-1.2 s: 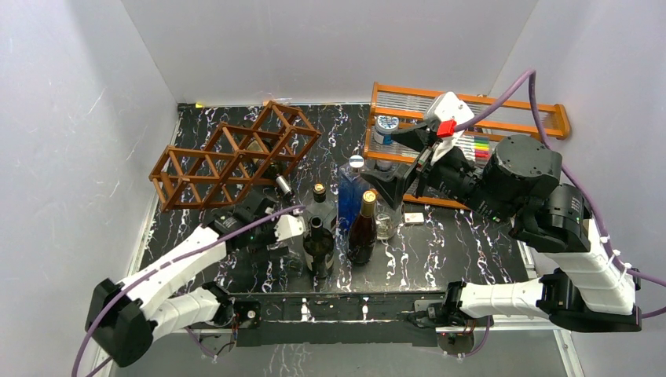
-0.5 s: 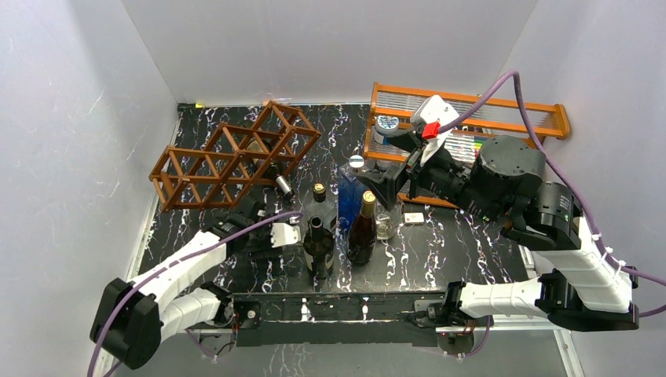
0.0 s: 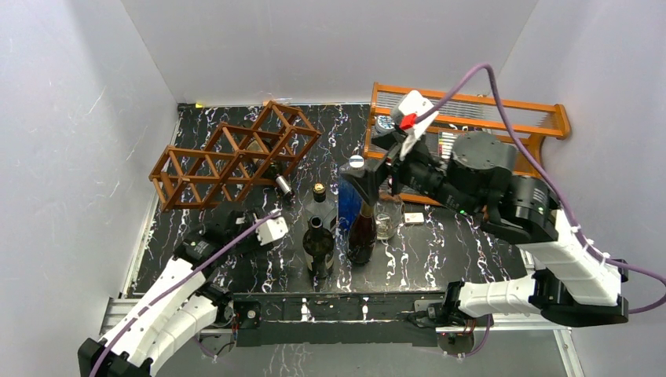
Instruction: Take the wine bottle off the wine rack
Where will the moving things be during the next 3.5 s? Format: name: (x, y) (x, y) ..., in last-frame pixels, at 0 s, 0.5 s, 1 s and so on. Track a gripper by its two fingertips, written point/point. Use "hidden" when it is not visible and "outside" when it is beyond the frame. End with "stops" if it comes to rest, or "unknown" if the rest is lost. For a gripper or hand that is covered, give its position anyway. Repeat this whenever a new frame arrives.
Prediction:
clear glass bottle: (247, 225) (255, 205) (267, 198) (270, 207) (282, 199) (289, 193) stops
robot's left gripper: (248, 226)/(256, 243) (246, 187)/(262, 200) (260, 195)/(276, 204) (263, 197)/(279, 205) (258, 194)/(286, 208) (251, 195)/(280, 208) (235, 131)/(270, 136) (216, 80)/(257, 77)
robot's right gripper: (341, 171)/(371, 139) (288, 162)/(318, 136) (268, 163)/(291, 147) (264, 174)/(273, 168) (274, 172)/(283, 165) (277, 175)/(290, 162) (291, 122)/(325, 103) (438, 89)/(488, 86)

